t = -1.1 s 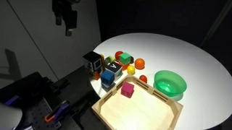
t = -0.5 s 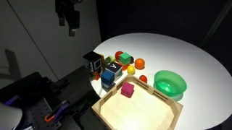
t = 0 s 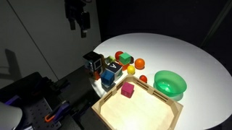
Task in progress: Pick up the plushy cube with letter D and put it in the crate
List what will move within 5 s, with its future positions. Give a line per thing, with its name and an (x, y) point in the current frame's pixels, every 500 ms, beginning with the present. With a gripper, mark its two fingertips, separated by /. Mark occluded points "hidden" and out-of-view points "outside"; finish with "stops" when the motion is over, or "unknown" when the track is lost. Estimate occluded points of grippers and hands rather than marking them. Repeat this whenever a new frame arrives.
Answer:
black plush cube with letter D: (93, 62) (93, 62) (93, 62) (93, 62) (93, 62) (93, 63) (93, 63) (94, 64) (96, 61) (100, 58) (104, 52)
gripper: (82, 38)/(73, 31) (94, 44)/(84, 39) (98, 51)/(88, 47) (99, 55)/(89, 51) (98, 57)/(88, 53) (98, 60)/(88, 56) (98, 62)/(88, 58) (97, 62)/(91, 60) (97, 57)/(97, 57) (98, 52)/(98, 52) (103, 46)/(103, 46)

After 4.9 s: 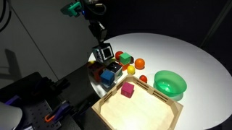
black plush cube with letter D: (103, 53) (111, 54) (117, 60) (120, 69) (117, 82) (120, 90) (128, 104) (130, 109) stops
gripper: (102, 46)/(102, 46) (110, 46)/(110, 46) (119, 51)/(119, 51) (121, 61)/(121, 61) (116, 75)/(116, 75) (118, 84)/(118, 84) (121, 89)/(116, 82) (124, 71)/(113, 61) (113, 54)/(104, 46) (101, 45)/(92, 39) (89, 37)/(77, 31)

